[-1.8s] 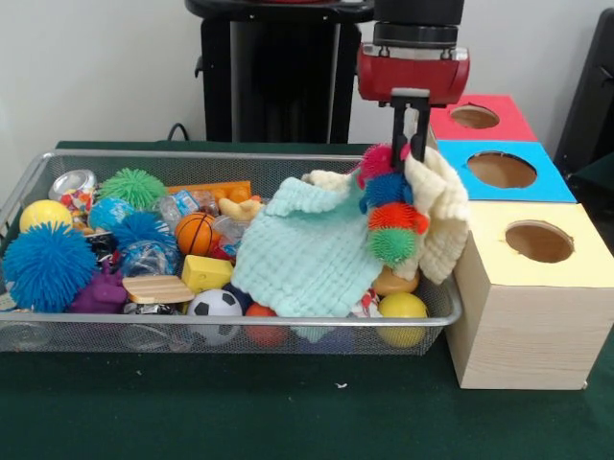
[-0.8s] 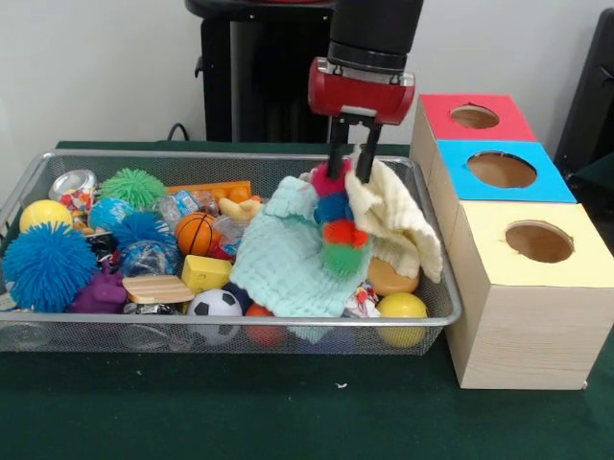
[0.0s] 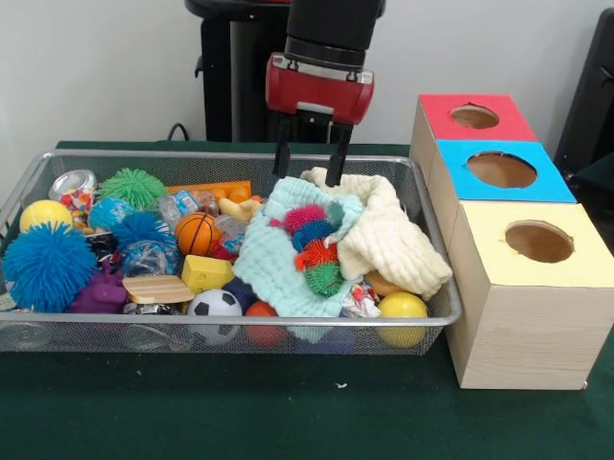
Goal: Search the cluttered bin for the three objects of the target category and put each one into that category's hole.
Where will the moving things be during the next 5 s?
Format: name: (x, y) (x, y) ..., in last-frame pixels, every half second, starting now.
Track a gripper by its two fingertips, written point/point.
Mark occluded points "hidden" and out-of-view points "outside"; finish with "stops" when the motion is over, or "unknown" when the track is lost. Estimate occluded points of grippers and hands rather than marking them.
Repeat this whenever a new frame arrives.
gripper: (319, 182)/(280, 175) (290, 167)/(253, 160) (244, 171)/(209, 165) (238, 180)/(205, 175) (239, 184)/(206, 179) (240, 190)/(206, 186) (248, 201)/(215, 197) (265, 197)/(233, 194) (270, 197)/(239, 194) (283, 199)/(253, 196) (283, 195)/(254, 193)

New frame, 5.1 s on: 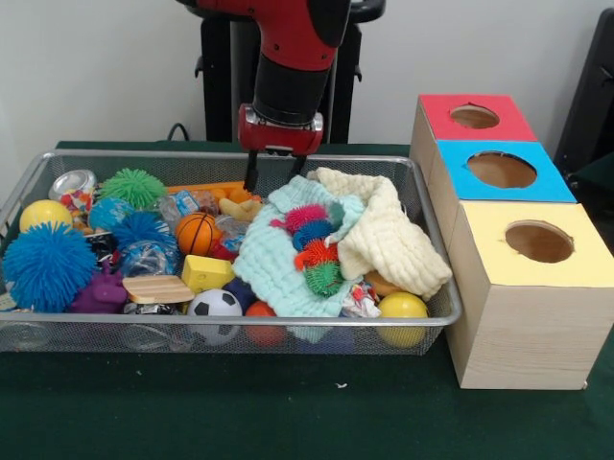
orange plastic block: hidden hidden hidden hidden hidden hidden hidden hidden hidden (364, 183) (375, 172)
gripper: (281, 193)/(252, 192) (271, 196)/(241, 194) (254, 204)/(225, 202) (234, 209)/(216, 208) (211, 213)/(211, 213) (214, 219)/(213, 219) (236, 222)/(205, 220) (242, 222)/(211, 221) (253, 222)/(222, 220) (260, 224)/(229, 223) (285, 217)/(255, 218)

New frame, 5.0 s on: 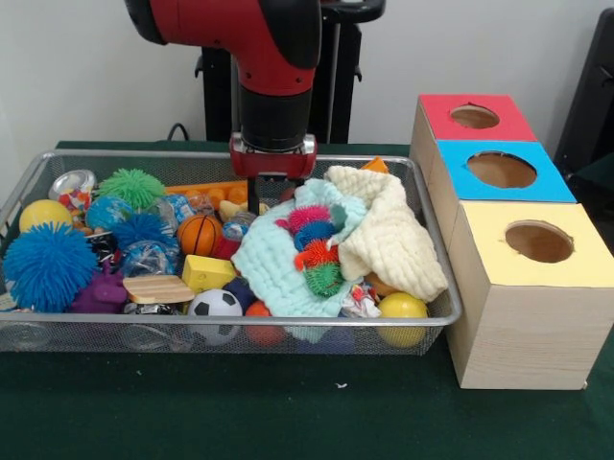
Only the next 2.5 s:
gripper: (285, 217)/(255, 218) (295, 219)/(266, 220) (286, 223)/(257, 225) (275, 221)/(245, 222) (247, 210)/(217, 209) (246, 187)/(216, 186)

